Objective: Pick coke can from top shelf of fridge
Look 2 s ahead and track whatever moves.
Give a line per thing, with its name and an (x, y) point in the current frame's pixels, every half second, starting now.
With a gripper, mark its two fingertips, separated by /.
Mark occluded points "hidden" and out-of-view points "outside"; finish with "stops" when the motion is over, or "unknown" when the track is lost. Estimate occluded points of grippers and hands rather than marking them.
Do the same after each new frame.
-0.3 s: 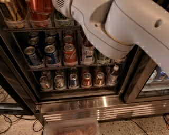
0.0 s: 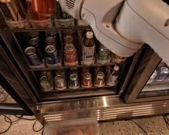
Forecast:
red Coca-Cola can: (42, 1) (38, 3) (34, 5) (53, 24) (69, 44)
robot gripper: outside outside outside (36, 18)/(45, 7) (54, 46)/(61, 30)

